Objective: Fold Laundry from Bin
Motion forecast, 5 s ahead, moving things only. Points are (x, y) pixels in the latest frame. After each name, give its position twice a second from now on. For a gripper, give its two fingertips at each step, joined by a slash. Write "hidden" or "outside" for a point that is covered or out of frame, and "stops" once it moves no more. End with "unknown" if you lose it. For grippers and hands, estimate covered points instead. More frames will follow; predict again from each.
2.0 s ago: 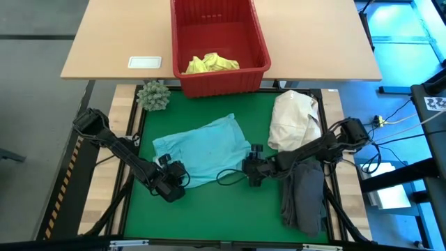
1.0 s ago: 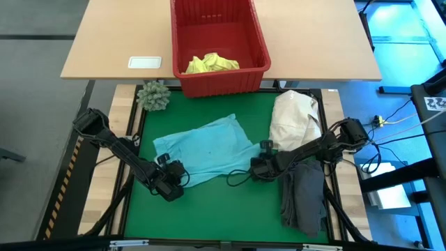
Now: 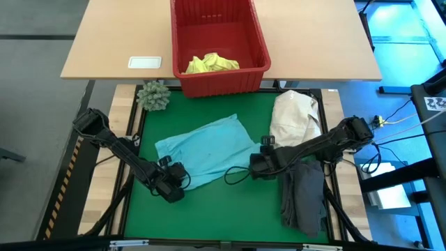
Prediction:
light blue shorts: (208, 153) (208, 158) (208, 159) (208, 159) (208, 159) (208, 159) (208, 162) (215, 166) stops
robot's left gripper: (181, 175)/(183, 180) (191, 181)/(191, 186) (189, 162)/(190, 168) (179, 149)/(179, 150) (178, 139)/(178, 139) (172, 143)/(172, 143) (178, 162)/(178, 162) (188, 181)/(188, 181) (174, 165)/(174, 165) (185, 176)/(185, 176) (186, 185)/(186, 185)
robot's right gripper: (262, 157)/(262, 150) (247, 161)/(248, 155) (241, 173)/(241, 171) (244, 183)/(244, 183) (242, 185)/(242, 184) (250, 176)/(250, 176) (248, 160)/(248, 159) (248, 137)/(248, 137) (259, 140)/(259, 140) (241, 180)/(241, 180) (234, 210)/(229, 198)

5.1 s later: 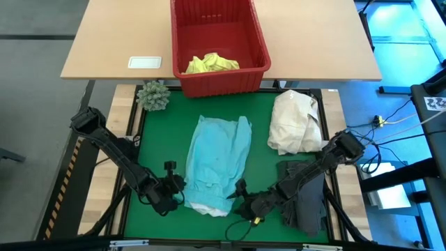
light blue shorts: (217, 165) (217, 165) (217, 164) (217, 161) (216, 156) (215, 153) (216, 153) (216, 153) (216, 152) stops
robot's left gripper: (186, 185)/(186, 185) (188, 185)/(188, 185) (188, 184)/(188, 184) (190, 186)/(190, 189) (198, 183)/(195, 195) (200, 180)/(198, 195) (197, 173)/(197, 187) (201, 186)/(199, 200) (205, 186)/(206, 199) (206, 185)/(207, 198) (206, 188)/(206, 189)
robot's right gripper: (232, 211)/(227, 198) (225, 206)/(219, 193) (220, 200)/(220, 199) (219, 196)/(219, 195) (214, 186)/(214, 185) (212, 183)/(212, 183) (212, 184)/(212, 183) (210, 181)/(210, 181) (209, 181)/(209, 180) (211, 183)/(211, 182) (215, 183)/(215, 181)

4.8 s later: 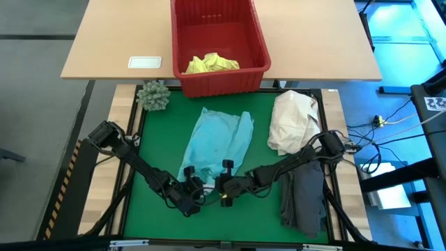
light blue shorts: (217, 150) (218, 149) (219, 148) (220, 148) (220, 148) (221, 147) (222, 146) (222, 166) (220, 176) stops
robot's left gripper: (206, 186)/(207, 191) (207, 189)/(207, 189) (208, 187)/(209, 188) (213, 186)/(213, 186) (213, 187)/(213, 187) (213, 186)/(213, 188) (207, 181)/(207, 188) (201, 151)/(203, 158) (204, 153)/(205, 159) (206, 161)/(206, 164) (205, 184)/(204, 187)
robot's right gripper: (212, 183)/(212, 182) (220, 187)/(220, 183) (226, 201)/(223, 187) (223, 195)/(218, 180) (223, 189)/(217, 177) (218, 182)/(218, 181) (225, 185)/(225, 184) (225, 204)/(224, 203) (227, 214)/(226, 212) (233, 197)/(233, 196) (231, 193)/(231, 191)

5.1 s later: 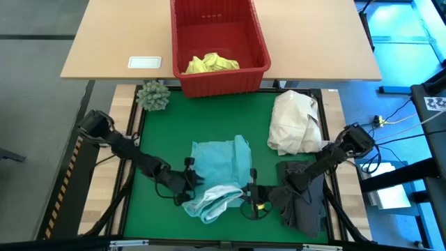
light blue shorts: (220, 177) (220, 176) (220, 168) (224, 158) (225, 156) (226, 153) (228, 150) (226, 162) (225, 170) stops
robot's left gripper: (204, 181)/(204, 185) (199, 165)/(200, 168) (197, 158)/(197, 161) (194, 156)/(195, 159) (198, 164)/(199, 167) (198, 166)/(199, 169) (200, 165)/(200, 168) (201, 172)/(202, 175) (202, 183)/(201, 186) (201, 181)/(200, 185) (199, 188)/(199, 192)
robot's right gripper: (231, 194)/(231, 192) (231, 194)/(231, 192) (229, 170)/(229, 169) (238, 148)/(238, 147) (237, 143)/(241, 136) (235, 151)/(237, 141) (239, 142)/(239, 141) (236, 155)/(236, 155) (231, 167)/(231, 166) (232, 161)/(232, 161) (243, 184)/(243, 184)

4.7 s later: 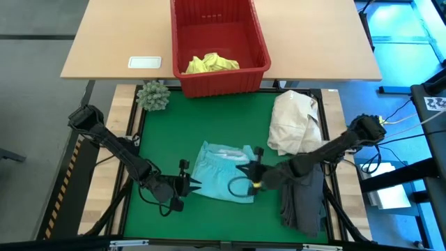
robot's left gripper: (202, 184)/(201, 188) (198, 194)/(197, 197) (202, 197)/(201, 201) (202, 188)/(198, 196) (205, 188)/(202, 196) (212, 192)/(209, 200) (213, 185)/(211, 193) (220, 191)/(219, 199) (224, 189)/(222, 197) (224, 181)/(224, 189) (223, 188)/(221, 204)
robot's right gripper: (236, 167)/(236, 167) (245, 194)/(245, 193) (246, 206)/(245, 202) (249, 210)/(244, 198) (242, 203)/(238, 190) (239, 194)/(237, 186) (234, 192)/(234, 192) stops

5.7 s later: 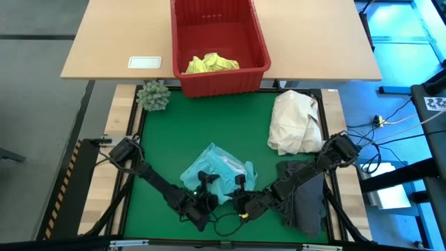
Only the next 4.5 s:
light blue shorts: (219, 176) (219, 176) (217, 184) (216, 194) (219, 193) (222, 192) (220, 184) (218, 176) (217, 173) (217, 172)
folded dark gray garment: (302, 196) (302, 196) (302, 196) (302, 196) (302, 196) (302, 196) (302, 196) (302, 196) (292, 197) (278, 199)
robot's left gripper: (220, 175)/(220, 189) (222, 177)/(222, 179) (220, 183)/(220, 183) (208, 205)/(208, 205) (210, 203)/(210, 204) (227, 191)/(227, 191) (232, 177)/(231, 178) (226, 168)/(226, 168) (223, 167)/(223, 167) (223, 165)/(223, 166)
robot's right gripper: (225, 199)/(225, 198) (225, 201)/(225, 199) (244, 193)/(245, 179) (249, 187)/(250, 174) (244, 182)/(244, 169) (262, 177)/(264, 162) (295, 172)/(295, 170) (314, 184)/(314, 184) (309, 194)/(309, 194) (280, 194)/(280, 194)

